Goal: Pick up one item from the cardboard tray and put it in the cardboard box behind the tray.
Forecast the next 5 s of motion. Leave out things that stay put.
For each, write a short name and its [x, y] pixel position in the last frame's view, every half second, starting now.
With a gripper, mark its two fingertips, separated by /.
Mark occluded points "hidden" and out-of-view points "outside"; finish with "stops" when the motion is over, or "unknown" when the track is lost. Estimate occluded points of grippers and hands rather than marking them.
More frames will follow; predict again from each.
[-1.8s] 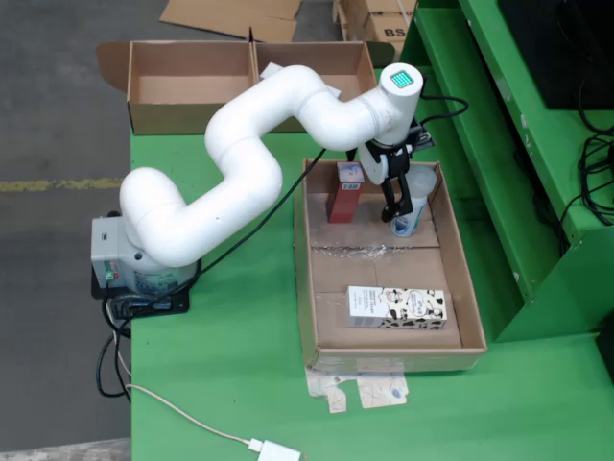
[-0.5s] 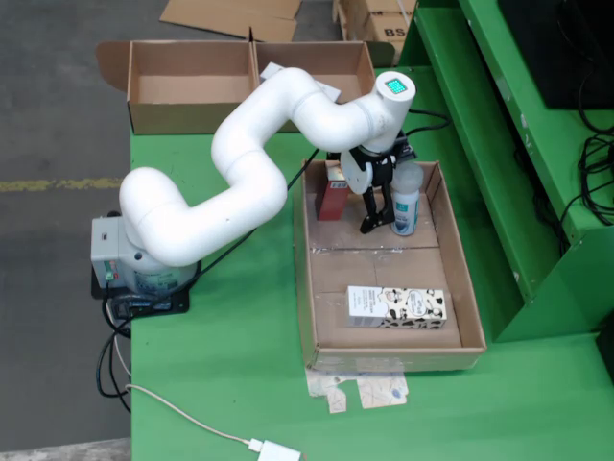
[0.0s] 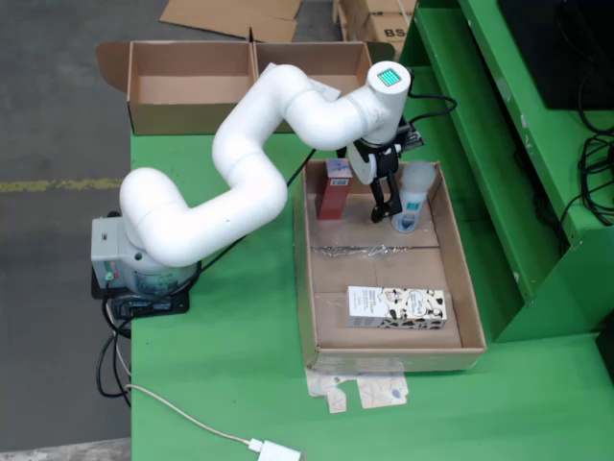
black two-finger gripper: [375, 220]/[346, 170] [374, 219]/[346, 170] [369, 214]/[349, 177] [362, 205]/[353, 187] [359, 200]/[356, 193] [359, 200]/[356, 193] [362, 206]/[353, 187] [366, 212]/[350, 180] [371, 217]/[347, 174] [375, 220]/[345, 170] [367, 225]/[339, 175]

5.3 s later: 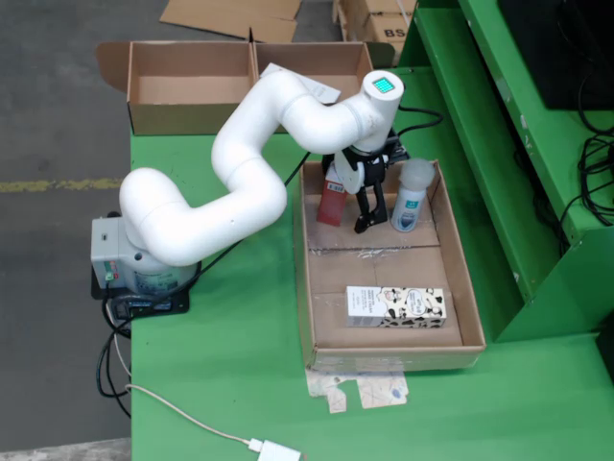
black two-finger gripper: [359, 230]/[332, 180] [350, 234]/[324, 182] [349, 232]/[323, 181] [352, 227]/[326, 176] [353, 226]/[327, 175] [353, 226]/[327, 175] [353, 226]/[327, 175] [353, 226]/[327, 175] [355, 225]/[329, 174] [359, 222]/[333, 171] [364, 219]/[337, 169]

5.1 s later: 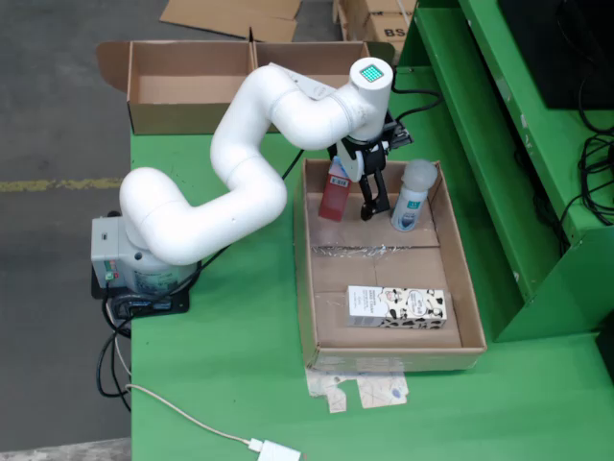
red carton: [336, 190] [336, 190] [336, 190] [335, 191] [335, 192] [335, 194] [335, 195] [335, 195] [335, 191] [336, 180] [337, 170]
black two-finger gripper: [365, 218]/[338, 168] [365, 218]/[338, 168] [365, 218]/[338, 168] [361, 215]/[339, 173] [356, 210]/[342, 179] [355, 209]/[342, 181] [354, 207]/[342, 182] [354, 207]/[342, 182] [354, 203]/[343, 178] [355, 191]/[343, 167] [356, 180]/[343, 156]

